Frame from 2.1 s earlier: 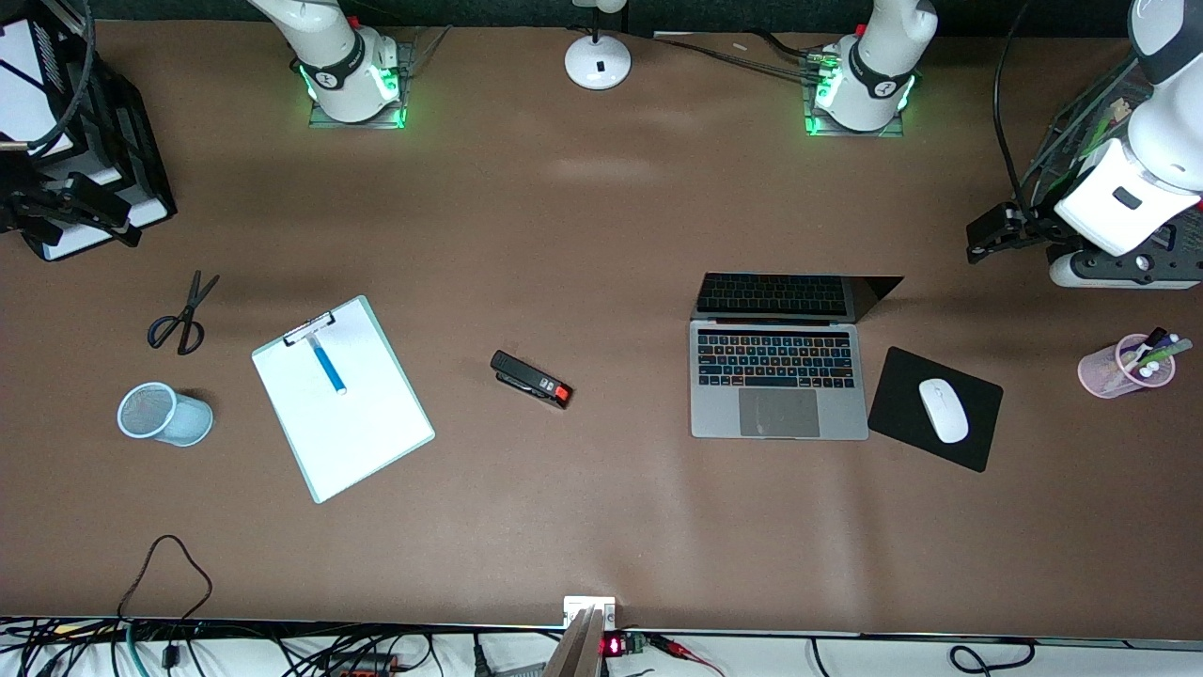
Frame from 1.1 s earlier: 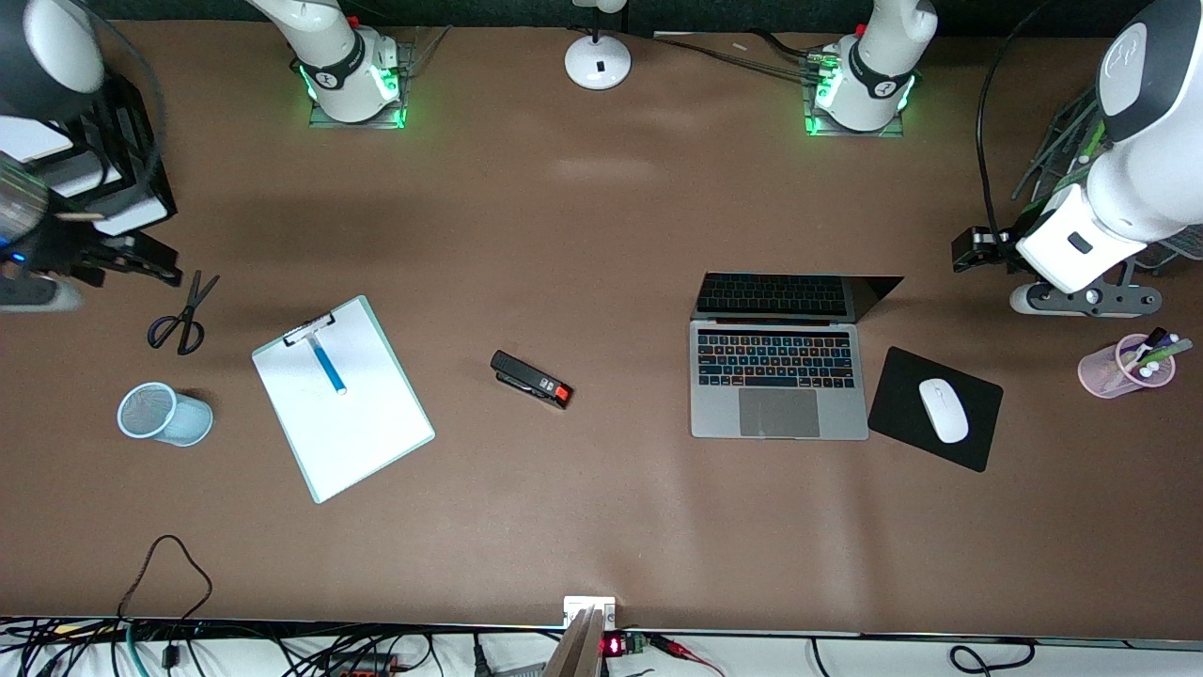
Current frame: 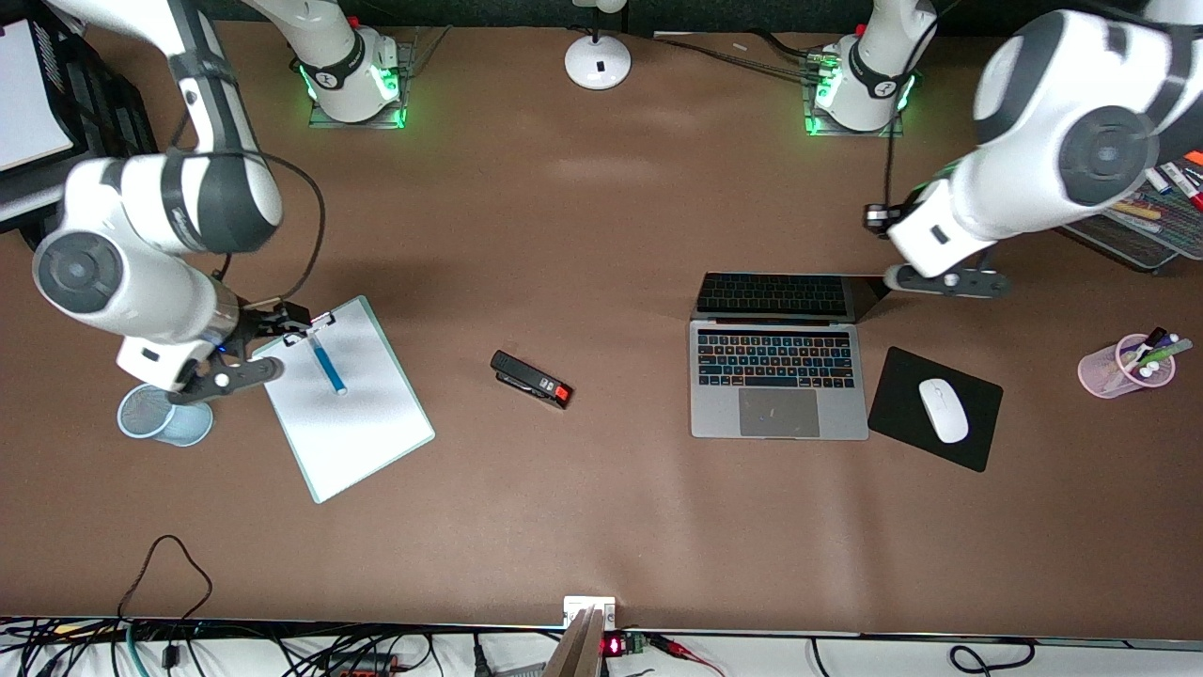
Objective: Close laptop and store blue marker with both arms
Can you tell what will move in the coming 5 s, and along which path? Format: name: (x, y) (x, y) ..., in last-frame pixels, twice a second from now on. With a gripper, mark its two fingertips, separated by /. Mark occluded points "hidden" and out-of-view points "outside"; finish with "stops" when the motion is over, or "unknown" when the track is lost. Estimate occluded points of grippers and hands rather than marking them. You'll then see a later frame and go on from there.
silver laptop: (780, 355) (780, 355) (780, 355) (780, 355) (780, 362) (780, 374) stops
blue marker: (327, 363) (327, 363) (327, 363) hidden hidden hidden hidden hidden hidden (289, 376) (237, 391)
robot's left gripper: (882, 232)/(882, 232) (824, 231)/(824, 231) (806, 250)/(807, 250) (799, 271)/(799, 271) (805, 292)/(806, 292) (811, 329)/(811, 329) (811, 355)/(812, 355) (806, 379)/(807, 379) (802, 399)/(803, 399) (791, 409)/(792, 409) (784, 422)/(784, 422)
robot's right gripper: (238, 350)/(299, 333) (271, 383)/(322, 354) (288, 400)/(334, 369) (311, 391)/(343, 369) (310, 396)/(337, 376) (319, 397)/(341, 380) (331, 394)/(348, 381) (333, 393)/(344, 385) (335, 397)/(342, 392) (304, 408)/(312, 401) (246, 410)/(255, 403)

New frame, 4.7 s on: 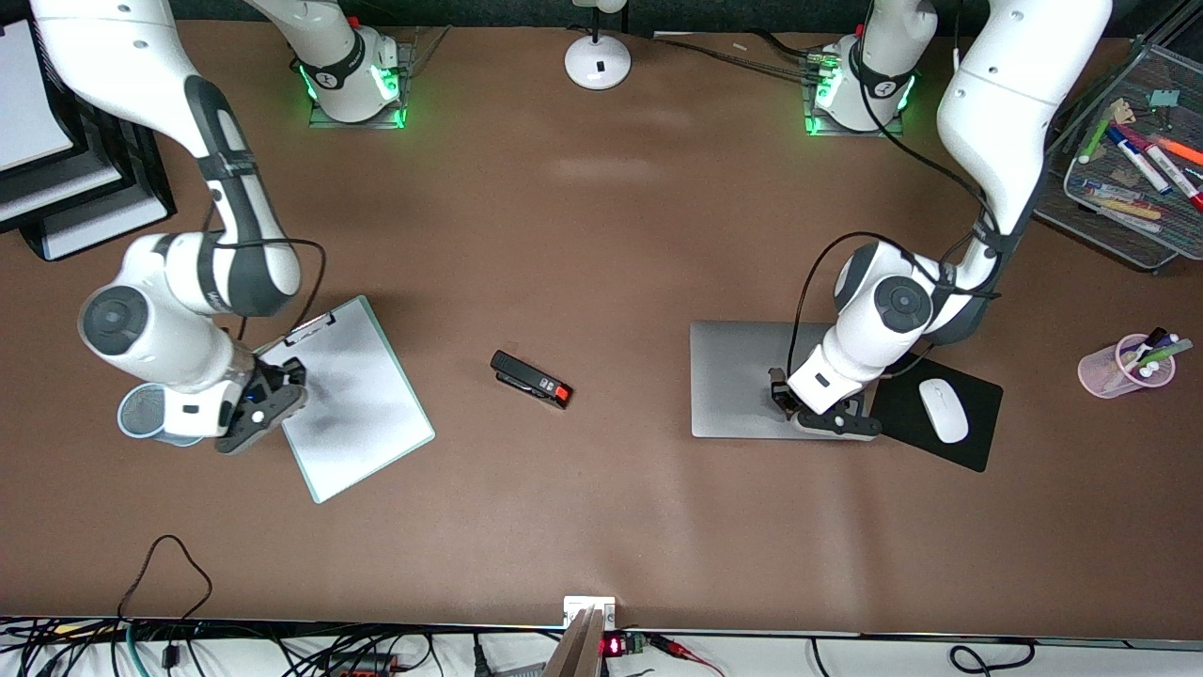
blue marker: (289, 376) (207, 399) (153, 397) (117, 388) (102, 392) (101, 399) (110, 396) (125, 399) (146, 403) (160, 404) (160, 404)
robot's left gripper: (788, 417)/(788, 417) (784, 423)/(784, 423) (796, 420)/(797, 420) (846, 367)/(847, 367) (869, 317)/(893, 320) (924, 269)/(1000, 277) (971, 293)/(1048, 295) (975, 274)/(1049, 271) (973, 256)/(1049, 255) stops
robot's right gripper: (284, 413)/(293, 406) (220, 410)/(230, 402) (165, 412)/(174, 402) (133, 400)/(141, 389) (119, 403)/(126, 392) (126, 412)/(133, 400) (127, 408)/(134, 397) (142, 410)/(149, 399) (117, 428)/(145, 381) (109, 422)/(139, 363) (124, 403)/(154, 346)

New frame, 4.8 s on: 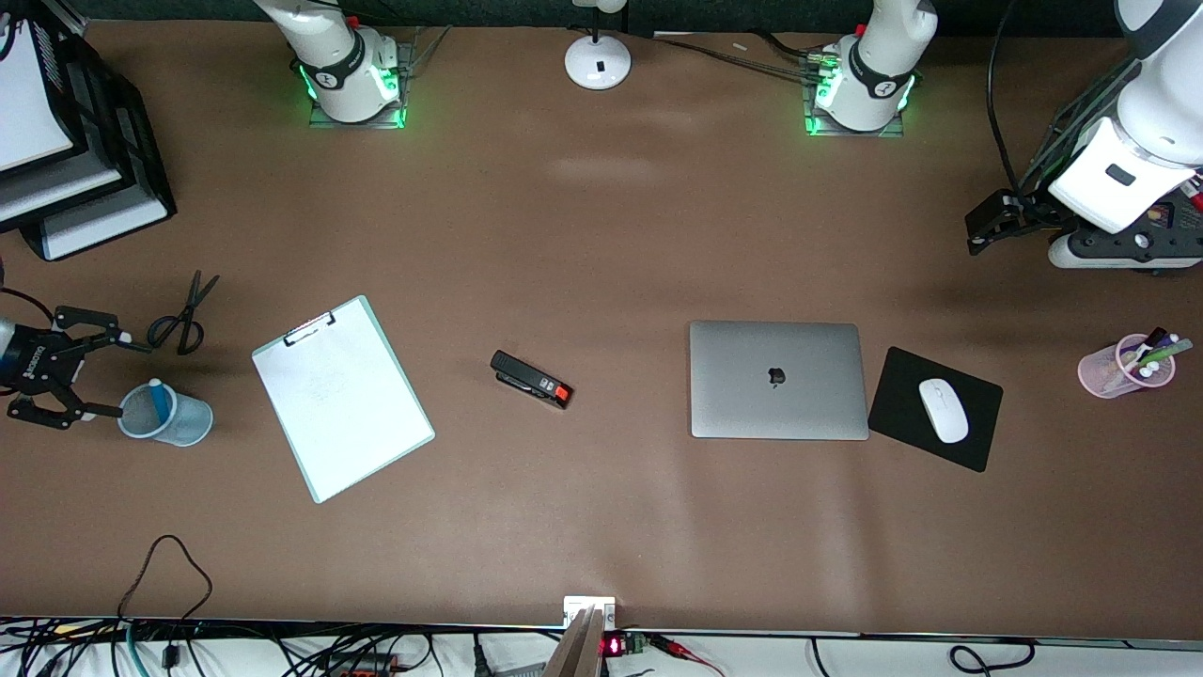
robot's right gripper: (125, 411)/(152, 353) (117, 384)/(160, 332) (116, 372)/(169, 334) (134, 329)/(199, 310) (109, 305)/(179, 296) (45, 265)/(122, 264) (76, 242)/(153, 240) (95, 224)/(169, 221) stops

